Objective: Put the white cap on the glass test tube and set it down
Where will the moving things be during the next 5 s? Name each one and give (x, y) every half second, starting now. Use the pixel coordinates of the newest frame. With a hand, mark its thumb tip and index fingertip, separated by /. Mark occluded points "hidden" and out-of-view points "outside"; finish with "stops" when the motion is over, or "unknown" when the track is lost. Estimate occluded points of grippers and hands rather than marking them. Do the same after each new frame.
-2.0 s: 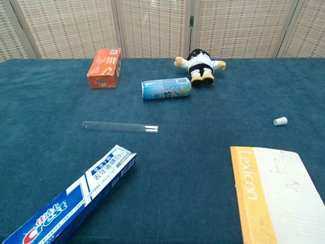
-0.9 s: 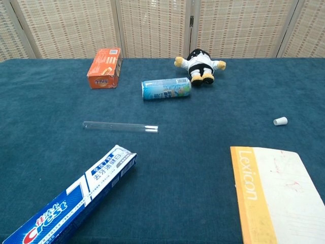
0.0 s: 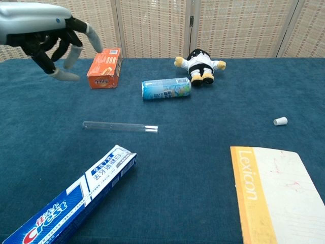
glass test tube: (120, 127) (120, 127) (120, 127) (120, 127) (120, 127) (120, 127) (118, 128) (117, 127) (119, 124) (115, 112) (101, 99)
left robot hand: (78, 78)/(101, 51) (112, 105)/(127, 86) (130, 117)/(128, 105) (135, 128)/(130, 118) (132, 131)/(132, 120) (130, 132)/(128, 123) (128, 132)/(125, 124) (127, 131)/(125, 124) (127, 129)/(127, 122) (120, 115)/(121, 109) (106, 102)/(107, 95)

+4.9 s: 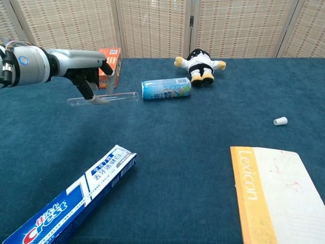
glass test tube: (103, 99) (93, 99) (92, 99) (91, 103) (91, 105) (92, 107) (93, 106) (93, 107) (93, 107) (94, 111) (94, 114)
white cap: (280, 121) (280, 121) (280, 121) (280, 121) (280, 121) (273, 121) (271, 120) stops
left robot hand: (108, 102)/(109, 95) (99, 101)/(99, 94) (97, 102)/(98, 95) (96, 106)/(97, 98) (96, 108)/(97, 100) (97, 109)/(99, 102) (98, 108)/(100, 101) (99, 109)/(100, 102) (99, 110)/(100, 102) (99, 114)/(101, 106) (100, 117)/(101, 109)
right robot hand: outside (324, 79)/(322, 79) (324, 93)/(306, 98) (319, 106)/(296, 115) (307, 111)/(286, 121) (299, 108)/(279, 120) (301, 102)/(279, 113) (310, 87)/(287, 83) (310, 94)/(283, 63) (293, 106)/(279, 88) (283, 117)/(274, 104)

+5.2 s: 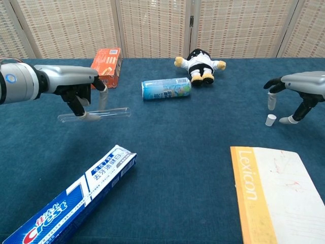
glass test tube: (94, 115) (93, 116) (92, 118) (93, 117) (97, 106) (113, 95) (128, 88) (137, 87) (138, 87) (140, 88) (142, 90)
white cap: (271, 120) (271, 120) (271, 120) (270, 120) (261, 88) (233, 29) (204, 32) (185, 40) (180, 47) (175, 49) (172, 51)
left robot hand: (100, 118)/(101, 110) (99, 119)/(100, 112) (97, 120)/(99, 113) (98, 119)/(100, 112) (102, 108)/(103, 100) (117, 94)/(117, 88) (131, 87)/(131, 82) (140, 85)/(139, 80) (142, 86)/(141, 81) (144, 87)/(143, 82) (146, 88)/(145, 83)
right robot hand: (280, 120)/(271, 109) (275, 120)/(269, 112) (273, 121)/(268, 114) (272, 120)/(268, 115) (265, 88)/(260, 82) (239, 28)/(234, 21) (210, 31)/(204, 23) (191, 39)/(185, 32) (185, 46)/(179, 38) (181, 47)/(175, 40) (177, 50)/(172, 43)

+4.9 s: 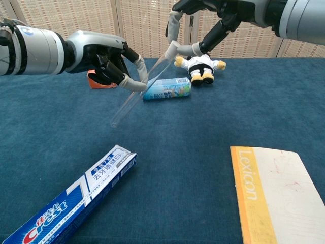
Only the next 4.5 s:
glass test tube: (142, 89) (142, 93) (138, 92) (131, 97) (118, 100) (116, 110) (119, 115) (119, 119) stops
white cap: (172, 50) (169, 53) (170, 58) (163, 68) (153, 86) (153, 107) (153, 123) (153, 127) stops
left robot hand: (146, 87)/(145, 82) (146, 89)/(145, 84) (143, 89)/(143, 84) (135, 95)/(135, 90) (124, 100)/(124, 94) (124, 112)/(124, 106) (124, 118)/(126, 113) (110, 110)/(117, 100) (64, 80)/(73, 69) outside
right robot hand: (178, 49)/(172, 42) (174, 53)/(169, 46) (176, 58)/(171, 51) (180, 64)/(160, 34) (218, 42)/(197, 6) (245, 41)/(225, 6) (253, 43)/(234, 9) (271, 41)/(250, 9) (321, 41)/(296, 18) outside

